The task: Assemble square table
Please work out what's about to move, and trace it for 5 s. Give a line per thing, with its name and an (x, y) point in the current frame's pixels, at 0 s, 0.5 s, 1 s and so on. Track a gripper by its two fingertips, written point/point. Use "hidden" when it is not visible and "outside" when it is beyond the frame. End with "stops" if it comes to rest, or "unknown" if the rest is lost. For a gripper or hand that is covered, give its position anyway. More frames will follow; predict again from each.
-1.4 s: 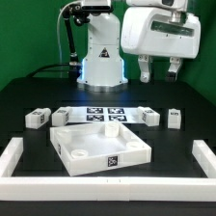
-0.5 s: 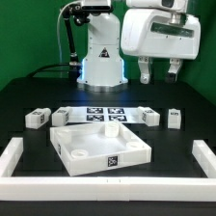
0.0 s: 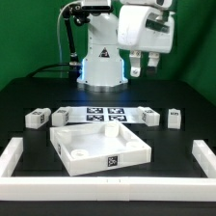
white square tabletop: (98, 146) (98, 146) (98, 146) (98, 146) (98, 146) (98, 146) (98, 146) (102, 146) (104, 146) (120, 152) (148, 160)
gripper: (138, 76)/(149, 75) (134, 80)/(144, 79) (129, 91)/(132, 86) (122, 97)/(115, 89) (114, 101)/(99, 92) (95, 115)/(82, 103) (88, 135)/(75, 121) (83, 130)/(79, 125) (82, 128)/(80, 127) (95, 130)/(94, 128) (135, 140)/(134, 138)

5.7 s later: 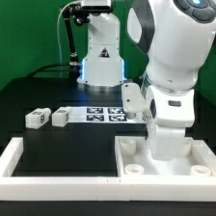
gripper: (149, 141)/(149, 138) (150, 147)/(148, 132) (151, 152)/(147, 128) (151, 151)/(147, 128) (171, 127)/(177, 108) (168, 124)/(184, 110) (166, 109)/(191, 107) (167, 108)/(194, 108) (164, 109)/(192, 110) (171, 111)/(198, 112) (168, 112)/(194, 113)

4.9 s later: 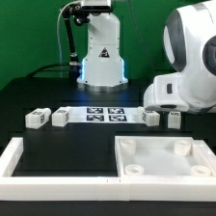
white table leg: (174, 118) (174, 118) (174, 118) (174, 118) (175, 118) (175, 105) (175, 95) (175, 96) (178, 107) (187, 103) (199, 108)
gripper: (171, 112)/(197, 112) (163, 119)/(190, 120) (164, 121)/(190, 122) (168, 121)/(185, 121) (170, 121)/(182, 121) (174, 109)/(187, 109) (171, 99)/(184, 98) (172, 94)/(187, 92) (171, 103)/(186, 101) (175, 94)/(192, 92) (199, 92)/outside

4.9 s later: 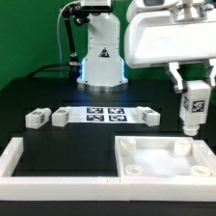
white table leg: (195, 107) (214, 116) (208, 134) (207, 140) (204, 147) (204, 152) stops
gripper: (187, 91)/(205, 90) (211, 98)/outside (200, 118)/outside (200, 125)/(214, 124) (197, 132)/(212, 131) (197, 137)/(212, 136) (188, 138)/outside (187, 138)/outside (182, 135)/outside (191, 143)/outside (180, 144)/(214, 140)

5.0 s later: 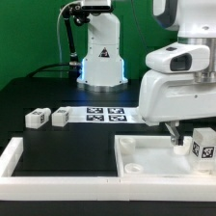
gripper: (180, 144)/(214, 140) (191, 143)/(208, 142) (193, 142)/(212, 144) (200, 141)/(211, 147) (200, 137)/outside (192, 138)/outside (187, 147)/outside (197, 146)/(214, 146) (196, 145)/(213, 148) (200, 145)/(210, 151) (195, 146)/outside

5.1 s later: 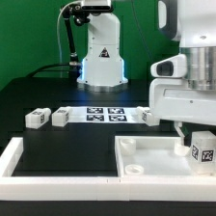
gripper: (191, 146)/outside (191, 146)/outside (182, 154)/(214, 147) (191, 151)/(207, 150) (194, 149)/(212, 151) (201, 148)/(212, 154) (205, 147)/(214, 155) (193, 143)/outside (185, 147)/outside (186, 149)/outside (195, 148)/(214, 149)

